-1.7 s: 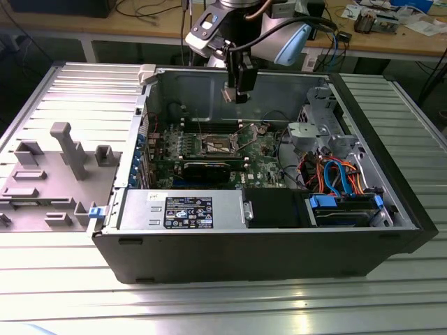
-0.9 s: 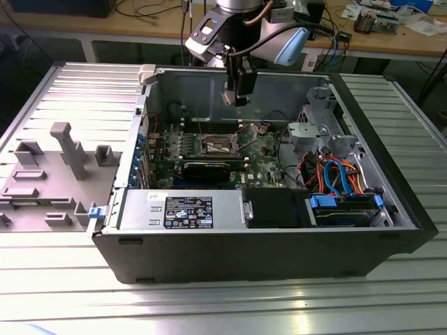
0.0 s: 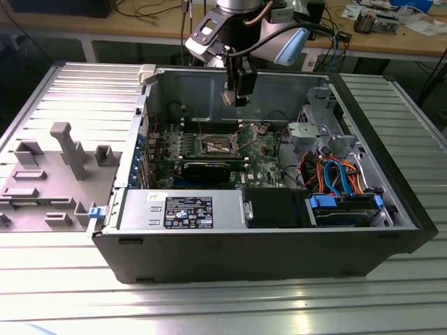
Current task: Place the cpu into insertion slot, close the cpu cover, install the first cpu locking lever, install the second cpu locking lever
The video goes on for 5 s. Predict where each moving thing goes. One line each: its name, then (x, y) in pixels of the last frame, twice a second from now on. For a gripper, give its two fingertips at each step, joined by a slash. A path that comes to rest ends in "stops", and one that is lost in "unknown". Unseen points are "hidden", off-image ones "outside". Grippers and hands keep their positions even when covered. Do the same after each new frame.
square silver CPU: (235, 97) (234, 99) (234, 101) (234, 103) (233, 105) (233, 107) (233, 109) (233, 111) (232, 113) (230, 117) (227, 120)
gripper: (239, 104)/(233, 91) (239, 105)/(234, 92) (238, 109)/(234, 95) (238, 112)/(233, 99) (238, 112)/(233, 99) (238, 112)/(233, 99) (238, 112)/(233, 99) (237, 114)/(234, 101) (236, 120)/(233, 107) (233, 124)/(231, 111) (230, 127)/(229, 114)

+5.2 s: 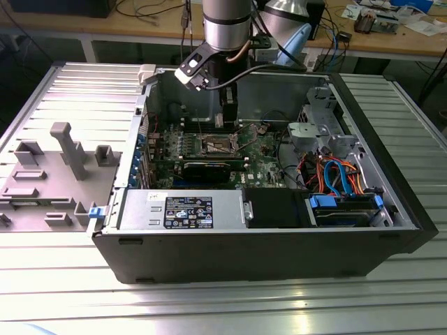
square silver CPU: (226, 121) (225, 121) (224, 121) (224, 122) (224, 124) (223, 125) (223, 127) (222, 128) (222, 129) (221, 131) (221, 133)
gripper: (228, 128)/(227, 114) (226, 128)/(225, 115) (226, 129)/(225, 115) (226, 129)/(225, 115) (226, 130)/(225, 117) (225, 134)/(224, 120) (225, 137)/(223, 124) stops

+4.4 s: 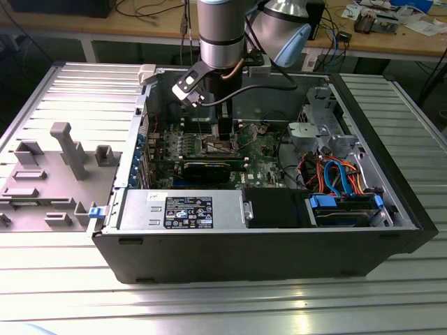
square silver CPU: (221, 131) (221, 133) (221, 135) (220, 138) (218, 139) stops
gripper: (224, 139)/(223, 125) (224, 139)/(223, 125) (223, 144)/(222, 130) (222, 146)/(221, 133) (220, 147)/(219, 134) (220, 150)/(219, 136) (220, 151)/(219, 137) stops

